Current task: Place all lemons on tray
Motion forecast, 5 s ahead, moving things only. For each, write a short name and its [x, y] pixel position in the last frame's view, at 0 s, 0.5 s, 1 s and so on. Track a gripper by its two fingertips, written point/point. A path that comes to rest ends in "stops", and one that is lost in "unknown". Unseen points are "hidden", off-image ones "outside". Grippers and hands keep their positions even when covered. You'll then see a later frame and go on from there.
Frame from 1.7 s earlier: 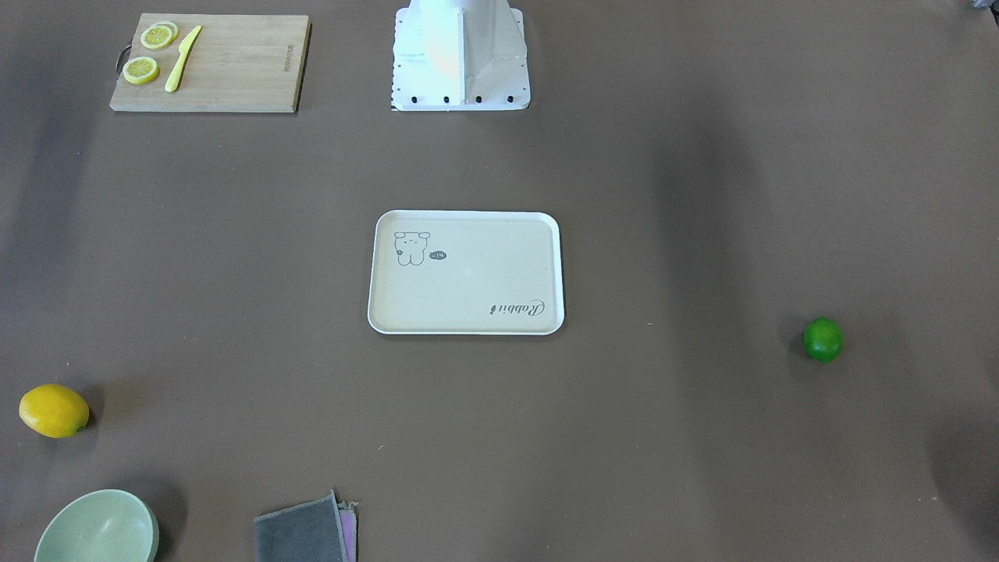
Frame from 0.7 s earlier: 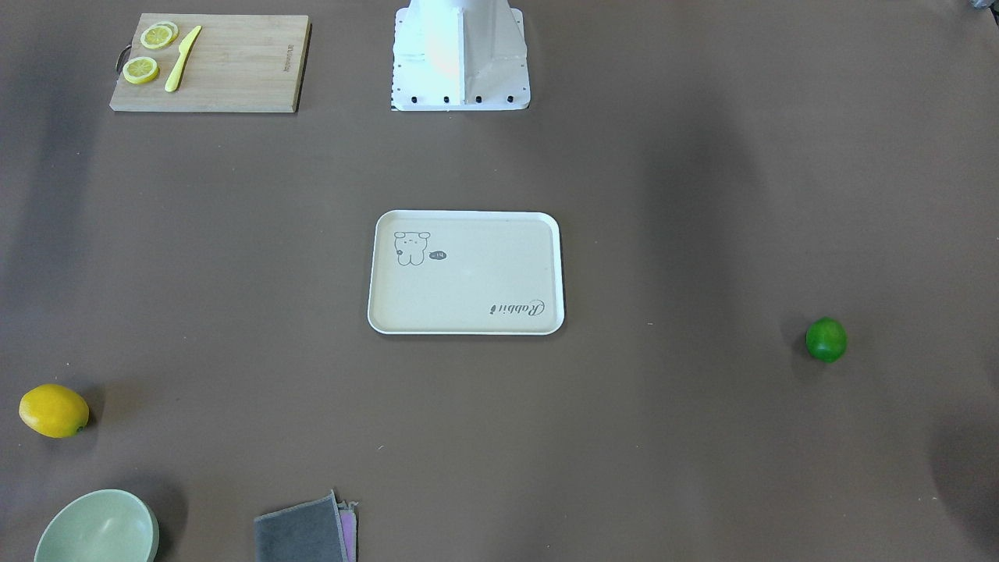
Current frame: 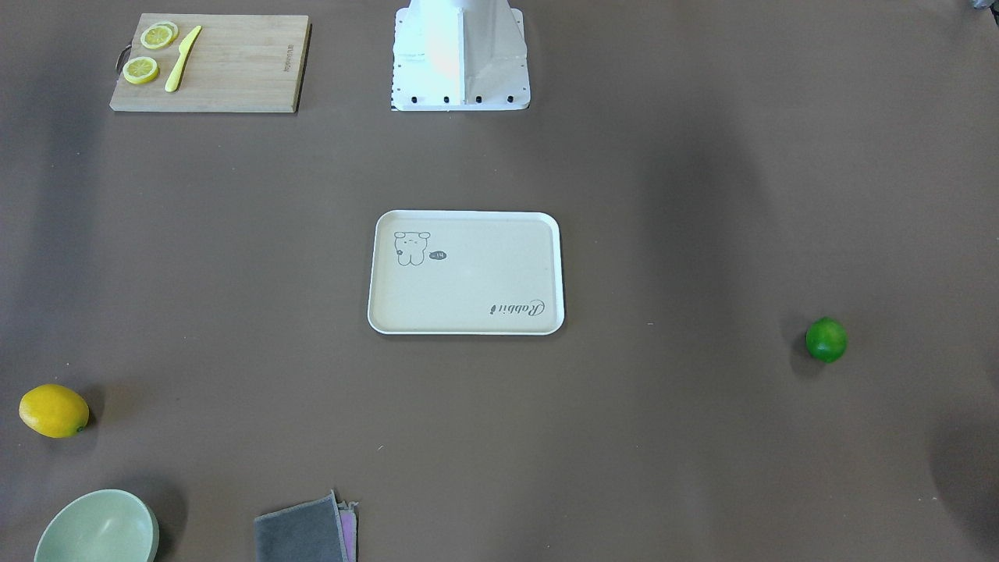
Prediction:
green lime: [826, 339] [826, 339] [826, 339] [826, 339] [826, 339] [826, 339] [826, 339] [823, 340] [815, 342] [693, 322] [572, 303]
robot's left gripper: outside outside outside [993, 312]/[928, 281] [874, 353]/[819, 324] [846, 358]/[792, 334] [857, 350]/[802, 328] [849, 349]/[801, 329] [824, 350]/[794, 335] [748, 338]/[720, 323] [585, 312]/[559, 297]

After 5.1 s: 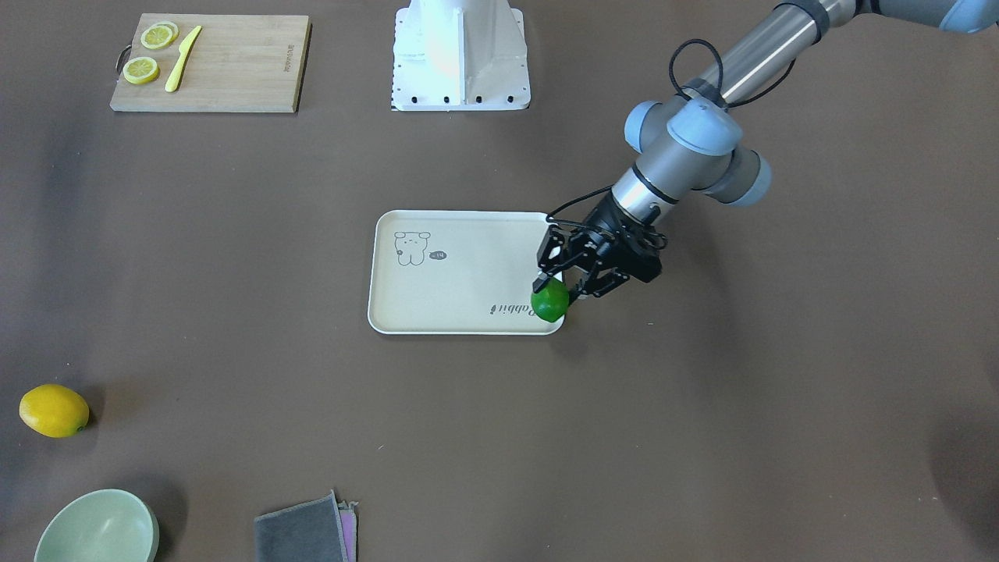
green lime: [549, 300] [519, 297] [507, 297] stops
yellow lemon: [53, 411] [53, 411] [53, 411] [53, 411] [53, 411] [53, 411] [53, 411] [68, 409] [105, 404] [142, 400] [241, 352]
robot's left gripper: [560, 305]/[534, 291] [525, 291]/[499, 277] [547, 289]/[501, 262] [655, 303]/[609, 273] [701, 308]/[655, 275] stops
robot's right gripper: outside outside outside outside [58, 302]/outside [65, 363]/outside [76, 381]/[13, 428] [85, 383]/[25, 429] [85, 398]/[41, 428] [164, 391]/[118, 411] [282, 328]/[240, 337]

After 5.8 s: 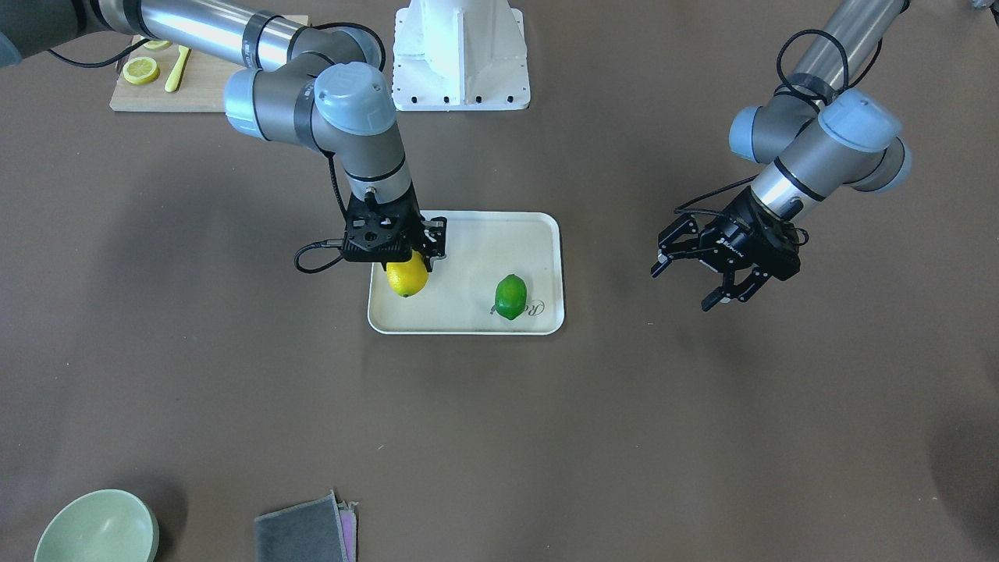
robot's left gripper: [695, 308]/[648, 276] [694, 307]/[648, 275] [724, 308]/[677, 275] [865, 316]/[810, 278] outside outside outside outside outside outside outside
robot's right gripper: [428, 267]/[389, 267] [434, 263]/[378, 266] [278, 275]/[213, 291] outside outside outside outside outside outside stops

